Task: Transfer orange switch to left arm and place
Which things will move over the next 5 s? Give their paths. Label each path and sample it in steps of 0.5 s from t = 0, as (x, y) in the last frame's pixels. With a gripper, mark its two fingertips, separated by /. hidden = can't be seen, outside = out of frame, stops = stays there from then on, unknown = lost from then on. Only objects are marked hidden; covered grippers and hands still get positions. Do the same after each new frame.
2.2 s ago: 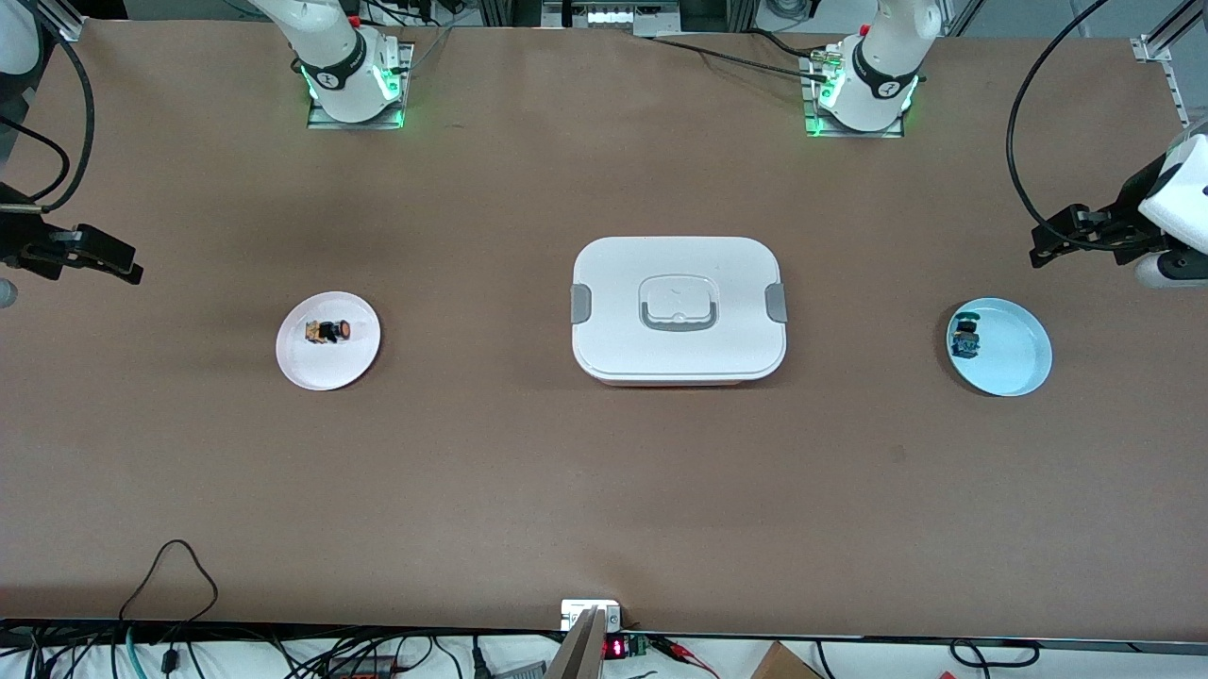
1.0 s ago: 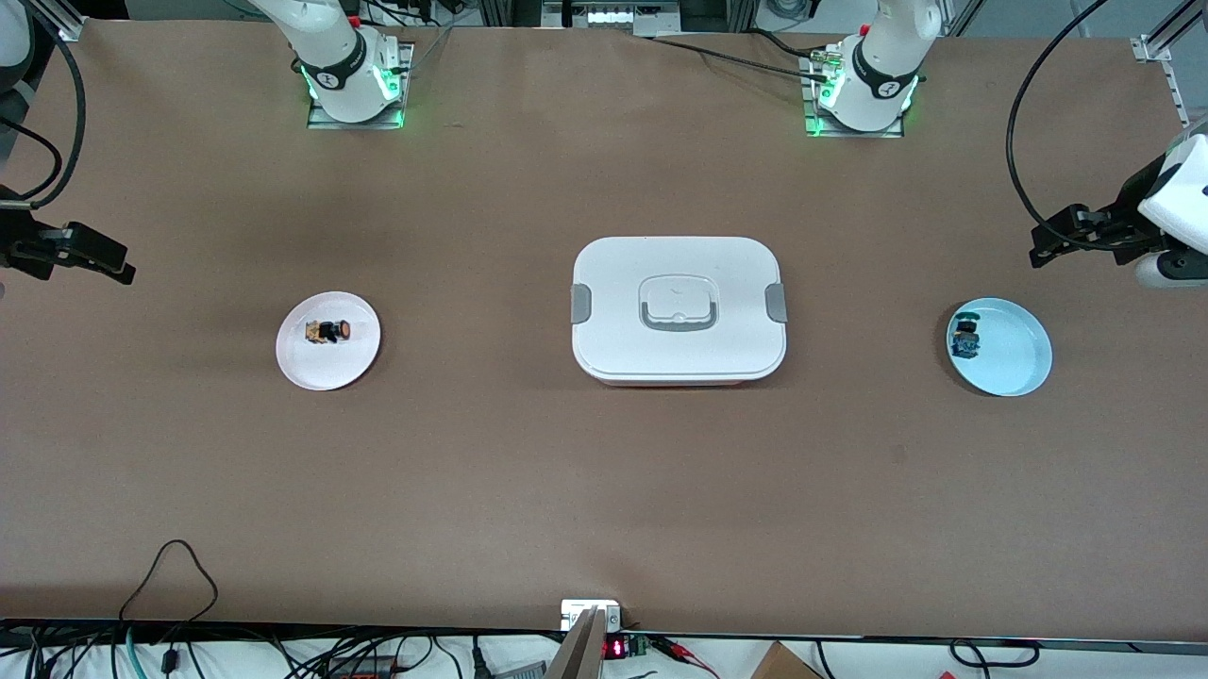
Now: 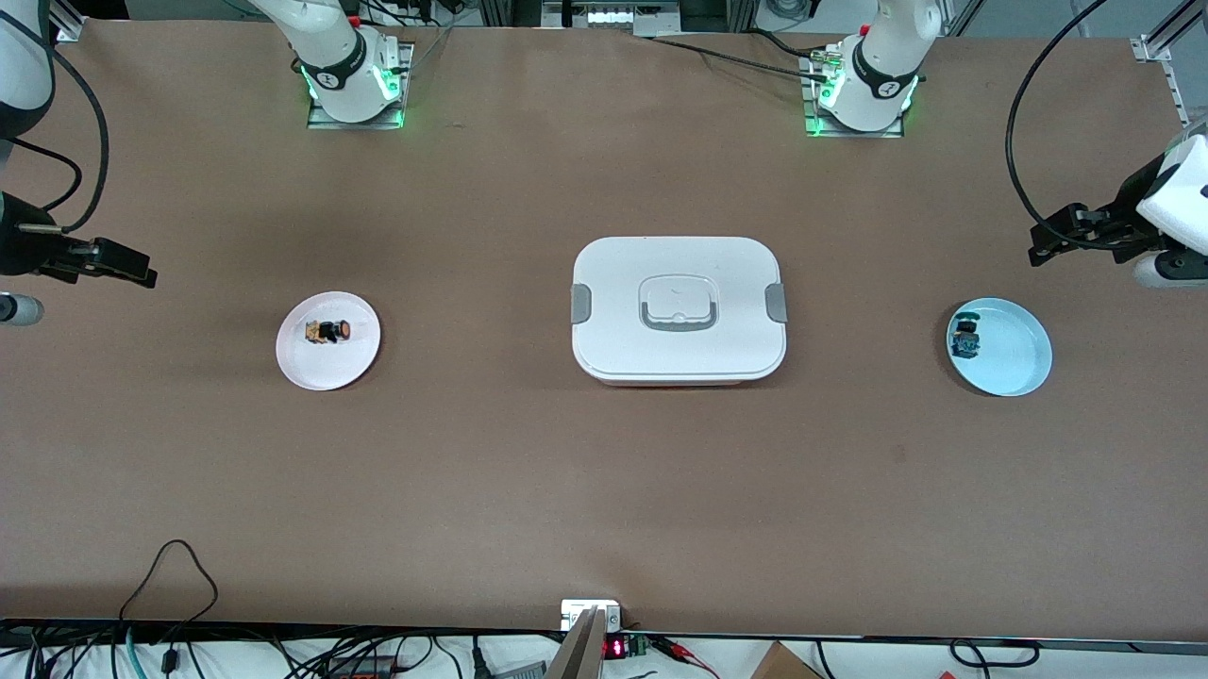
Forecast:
robot's right gripper: (79, 276)/(150, 281) (101, 288)/(169, 292) (174, 326)/(238, 326) (224, 342)/(282, 342) (254, 338)/(307, 335) (274, 335)/(323, 325) (293, 335)/(340, 328) (298, 337)/(344, 330) (301, 334)/(347, 330) (305, 330)/(350, 326) (304, 335)/(338, 332)

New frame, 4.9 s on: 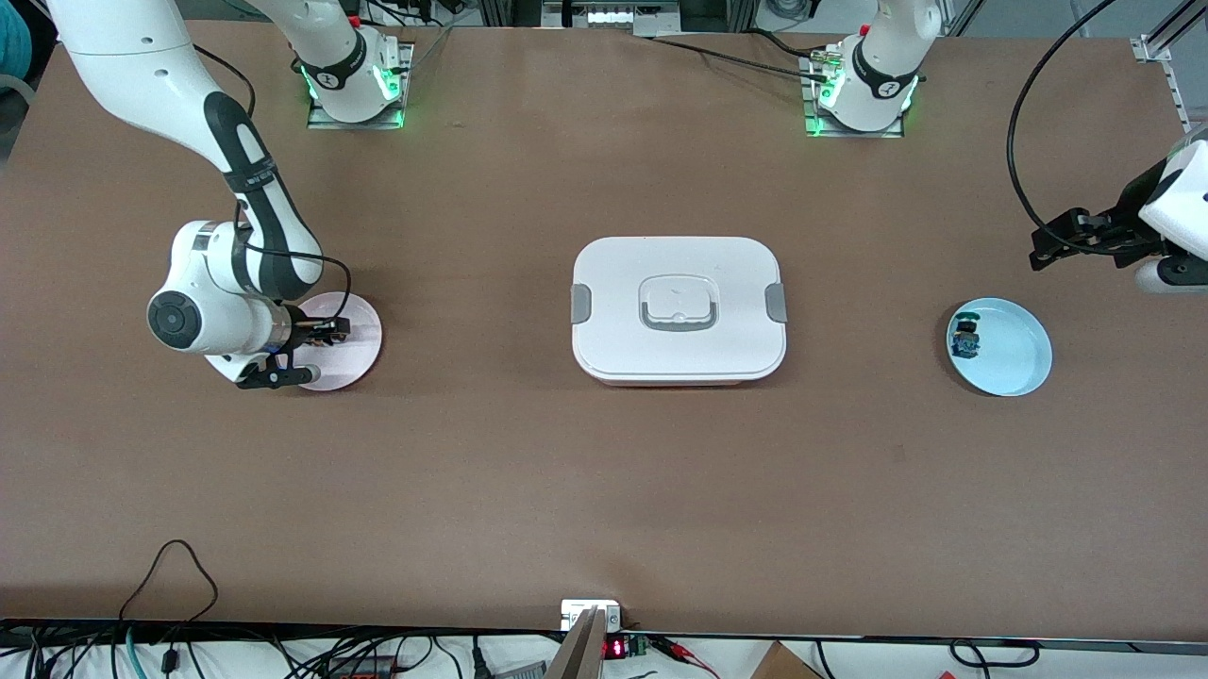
orange and black switch: (328, 332) (298, 337) (315, 336) (354, 334) (407, 327) (502, 299) (591, 270) (649, 240) (667, 222) stops
robot's left gripper: (1036, 263)/(1113, 261) (1034, 262)/(1111, 259) (1027, 253)/(1102, 251) (986, 228)/(1050, 231) (917, 181)/(963, 193) (856, 200)/(868, 212) (805, 244)/(799, 247) (709, 248)/(712, 251) (668, 251)/(676, 253) (657, 244)/(666, 246) (665, 231)/(670, 233)
robot's right gripper: (308, 333)/(342, 330) (279, 340)/(316, 335) (294, 343)/(333, 329) (336, 345)/(368, 321) (408, 345)/(423, 298) (552, 301)/(552, 242) (604, 297)/(607, 236) (665, 269)/(665, 210) (682, 256)/(681, 196) stops

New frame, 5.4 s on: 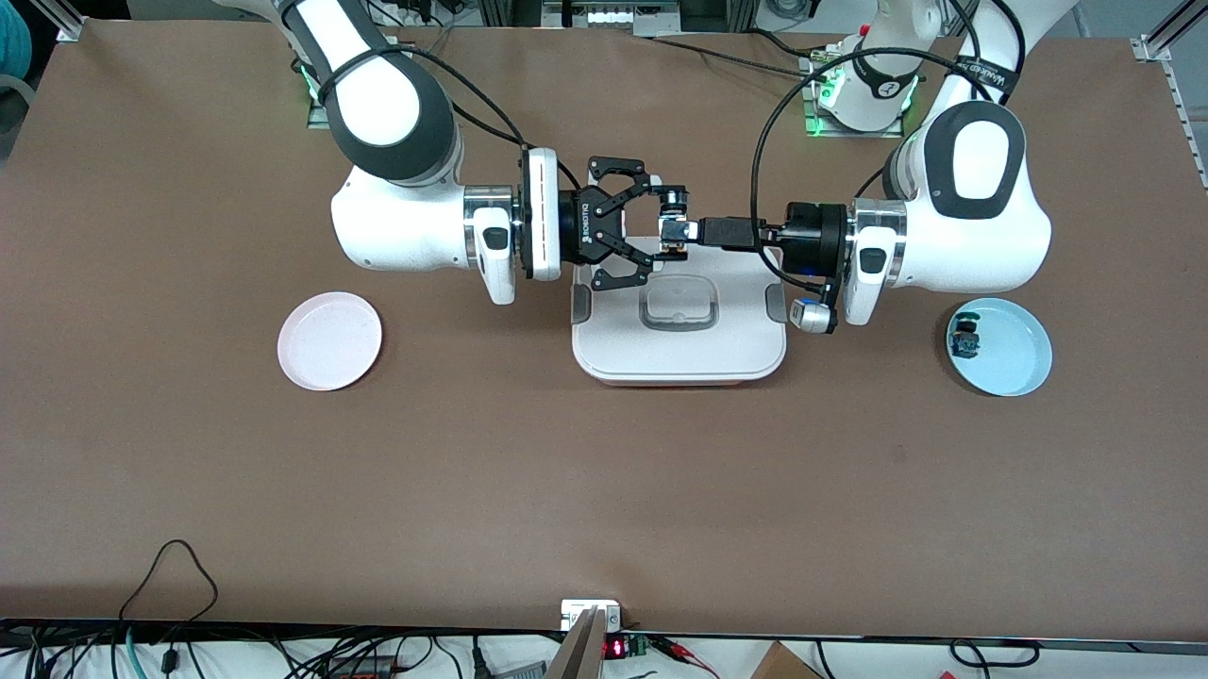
orange and black switch: (674, 221) (693, 224) (711, 227) (743, 235) (835, 262) (908, 283) hidden hidden hidden hidden hidden
robot's left gripper: (664, 230)/(668, 232) (663, 231)/(668, 232) (672, 238)/(676, 239) (734, 235)/(747, 242) (818, 248)/(840, 259) (918, 286)/(939, 301) (1000, 315)/(1016, 335) (1014, 325)/(1022, 346) (1015, 332)/(1020, 352) (1006, 340)/(1010, 361) (1010, 323)/(1020, 371)
robot's right gripper: (686, 252)/(685, 193) (679, 264)/(678, 192) (648, 289)/(650, 210) (578, 311)/(576, 233) (484, 348)/(488, 276) (425, 353)/(438, 294) (355, 354)/(388, 315) (265, 322)/(321, 307) (123, 299)/(195, 295) (76, 296)/(145, 298) (88, 300)/(158, 301)

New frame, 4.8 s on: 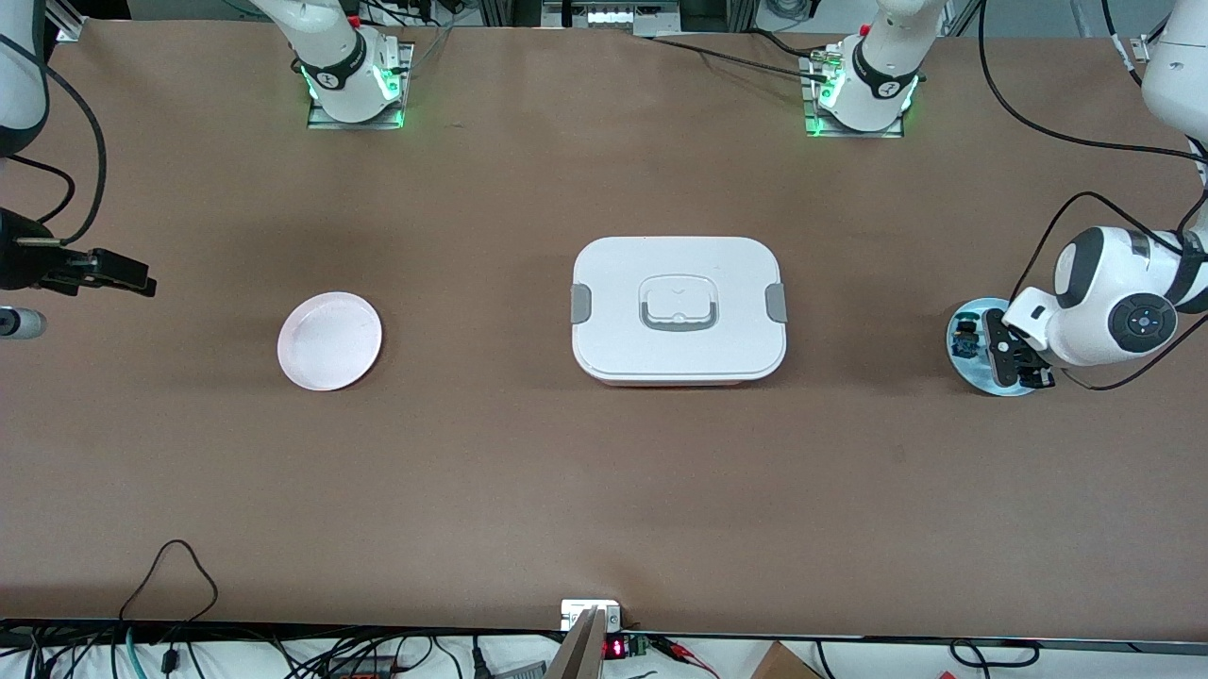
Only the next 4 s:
robot's left gripper: (1006, 332)/(1014, 367) (1012, 299)/(1026, 347) (1002, 301)/(1035, 341) (949, 306)/(1002, 333) (950, 330)/(1010, 343) (953, 310)/(1022, 313) (992, 264)/(1074, 267) (1008, 256)/(1087, 256) (1010, 241)/(1087, 240)

